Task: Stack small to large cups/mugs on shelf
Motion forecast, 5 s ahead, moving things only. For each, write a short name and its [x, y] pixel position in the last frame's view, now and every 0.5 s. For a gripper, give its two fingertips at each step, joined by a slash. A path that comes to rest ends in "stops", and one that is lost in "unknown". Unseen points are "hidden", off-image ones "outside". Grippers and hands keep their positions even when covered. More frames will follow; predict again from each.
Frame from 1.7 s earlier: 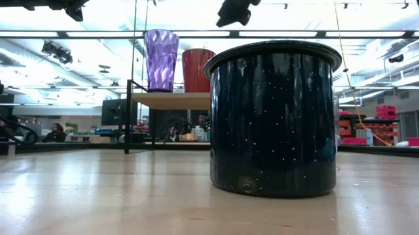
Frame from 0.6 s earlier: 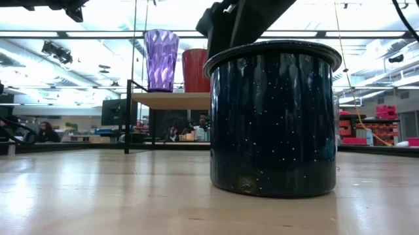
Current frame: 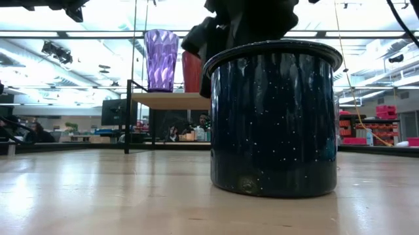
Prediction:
dark blue speckled enamel mug: [274, 119] [250, 112] [197, 62] [227, 31] [266, 31] [286, 37] [281, 52] [271, 70] [261, 74] [252, 78] [251, 80]
robot's right gripper: [231, 84]/[210, 95] [212, 86]/[208, 87] [188, 39]/[187, 41] [222, 1]/[221, 2] [273, 16]/[272, 17] [287, 17]/[287, 18] [281, 35]/[281, 36] [266, 57]/[266, 57] [250, 60]/[250, 60] [251, 65]/[251, 66] [250, 73]/[250, 73]

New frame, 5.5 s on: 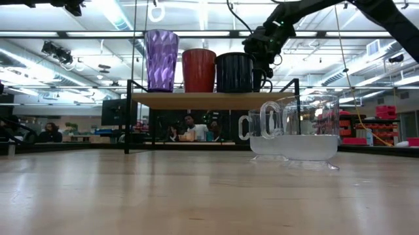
robot's right gripper: [248, 76]/[248, 77] [248, 78]/[249, 79] [246, 77]/[247, 79] [244, 76]/[245, 79] [243, 73]/[245, 76] [240, 40]/[240, 44] [267, 55]/[268, 58] [273, 80]/[274, 83] [270, 80]/[270, 83] [267, 79]/[267, 81] [262, 79]/[262, 81]

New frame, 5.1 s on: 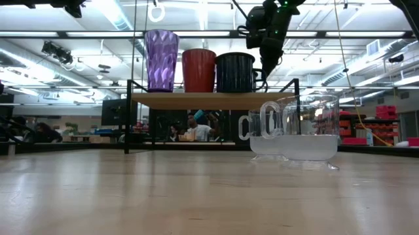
robot's left gripper: outside outside outside outside outside outside outside outside outside [108, 1]/outside [112, 16]/[112, 15]
robot's right gripper: [262, 78]/[262, 80] [259, 49]/[259, 53] [221, 2]/[219, 12] [209, 48]/[211, 52] [218, 70]/[221, 72] [223, 74]/[227, 74] [227, 76]/[231, 76] [220, 50]/[224, 53] [200, 3]/[205, 8] [177, 16]/[182, 21] [185, 30]/[190, 34]

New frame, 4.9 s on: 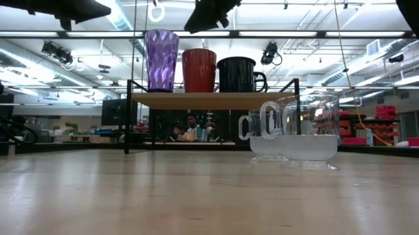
robot's left gripper: [110, 10]/[110, 9] [125, 34]/[126, 33] [126, 54]/[129, 53] [125, 61]/[127, 61] [125, 62]/[127, 61] [125, 61]/[127, 61] [125, 61]/[127, 61] [125, 61]/[127, 60] [118, 53]/[120, 53] stops
robot's right gripper: [185, 30]/[190, 33] [183, 39]/[187, 43] [170, 30]/[173, 35] [163, 78]/[168, 77] [166, 60]/[172, 60] [174, 79]/[176, 71] [174, 74]/[176, 67] [179, 80]/[180, 71] [182, 76]/[184, 68] [178, 79]/[181, 71] [171, 81]/[174, 74]

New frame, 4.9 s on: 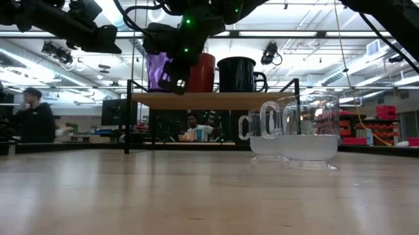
robot's right gripper: [173, 81]/[175, 74] [168, 81]/[171, 74] [165, 79]/[168, 72] [173, 83]/[175, 76] [167, 84]/[170, 78] [168, 76]/[171, 70] [171, 82]/[174, 76] [168, 83]/[170, 78] [168, 64]/[171, 58] [204, 24]/[207, 24] [220, 49]/[224, 51]

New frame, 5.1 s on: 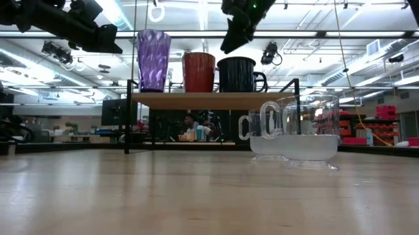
red mug: [199, 72] [199, 72] [199, 72] [198, 72] [196, 70] [195, 70] [193, 69] stops
robot's right gripper: [221, 50]/[225, 54] [218, 62]/[223, 65] [208, 72]/[212, 76] [204, 67]/[208, 72] [201, 64]/[205, 70] [199, 63]/[203, 69] [199, 62]/[202, 68] [196, 60]/[199, 66] [215, 50]/[216, 57] [210, 51]/[212, 57] [204, 56]/[206, 61]

